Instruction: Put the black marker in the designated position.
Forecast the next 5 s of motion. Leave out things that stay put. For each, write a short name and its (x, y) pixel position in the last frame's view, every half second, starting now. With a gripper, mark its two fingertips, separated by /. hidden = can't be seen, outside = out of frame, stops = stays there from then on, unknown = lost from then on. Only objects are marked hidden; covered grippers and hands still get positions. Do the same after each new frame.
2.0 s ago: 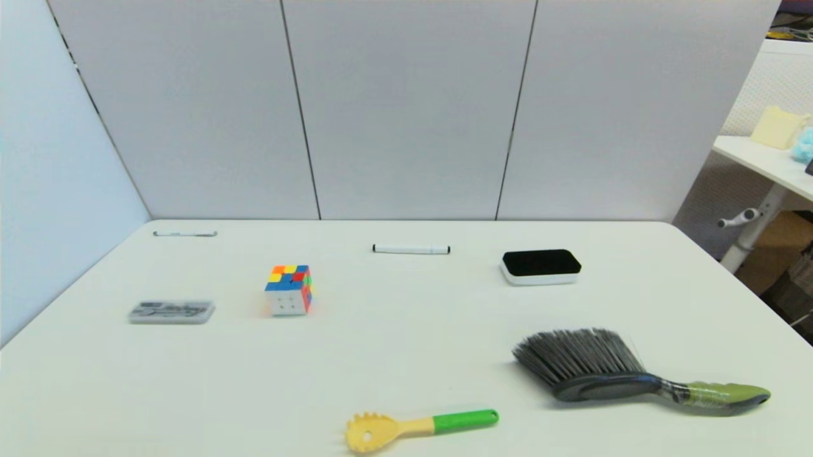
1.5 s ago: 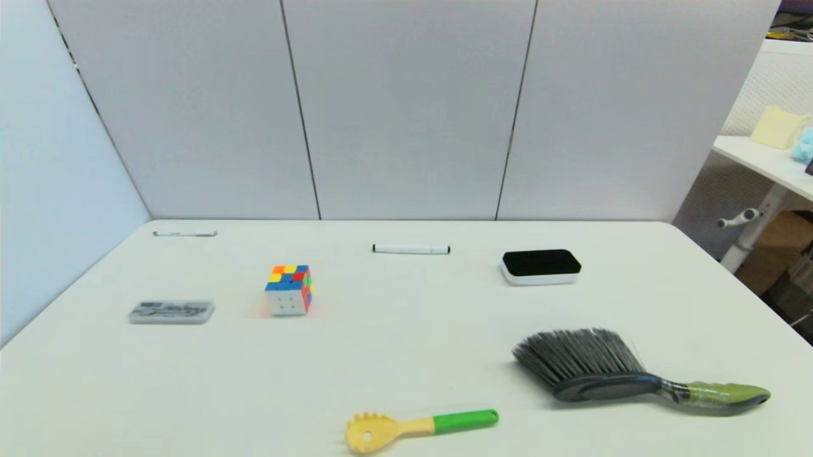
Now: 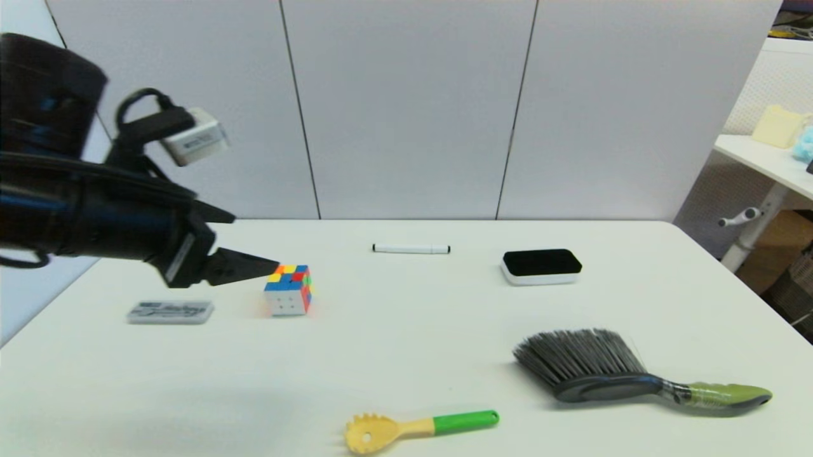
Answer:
robot's left gripper: (224, 220)/(268, 266) (346, 219)/(369, 262) (386, 219)/(400, 258) (398, 225)/(412, 261) (402, 221)/(416, 258) (401, 219)/(417, 254) (398, 213)/(419, 240) (399, 221)/(418, 250) (402, 231)/(420, 260) (398, 225)/(418, 252) (399, 227)/(418, 254)

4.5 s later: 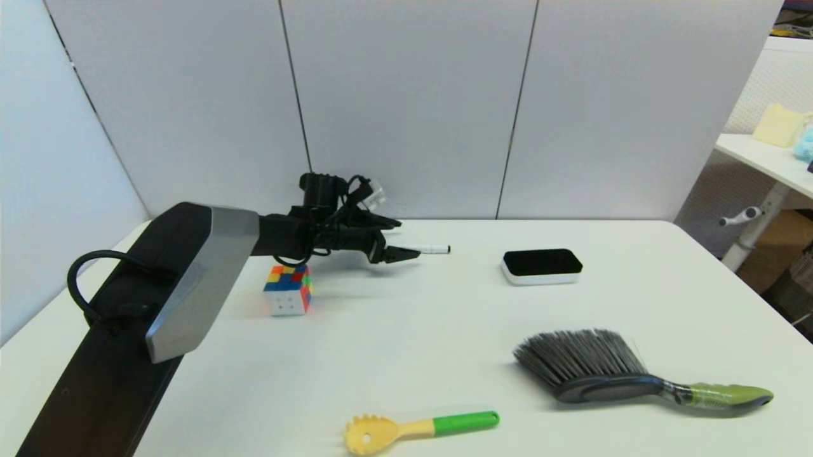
white marker with black ends: (412, 249) (412, 249) (412, 249) (412, 248) (418, 240) (425, 232) (443, 230) (536, 272) (597, 304) (570, 303) (554, 302)
robot's left gripper: (398, 225)/(418, 252) (399, 227)/(418, 254) (399, 231)/(418, 258) (400, 233)/(417, 256) (407, 240)/(410, 244) (407, 234)/(410, 237) (432, 226)/(434, 229) (537, 265)/(540, 271) (579, 300)/(582, 307) (548, 293)/(551, 299) (539, 295)/(542, 301)

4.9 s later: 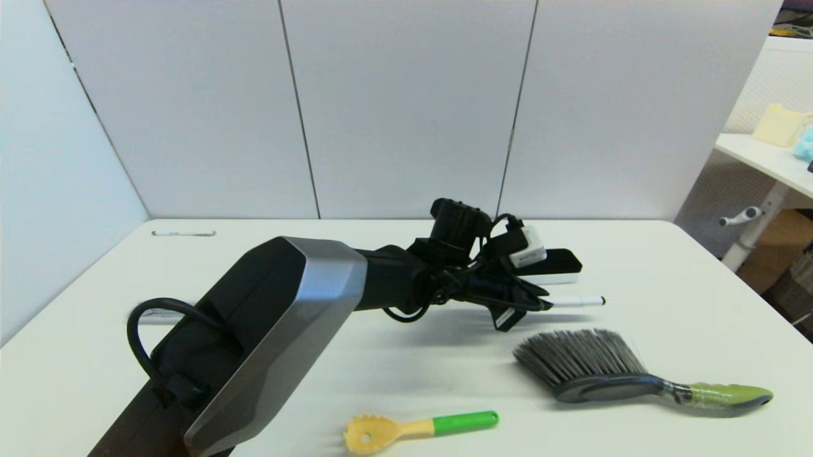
white marker with black ends: (556, 301) (548, 305) (540, 308) stops
robot's left gripper: (540, 294)/(543, 300) (533, 296)/(536, 302) (530, 297)/(534, 306) (517, 277)/(533, 310) (475, 200)/(497, 243) (325, 183)/(364, 254) (39, 227)/(117, 302) outside/(63, 422) outside outside outside

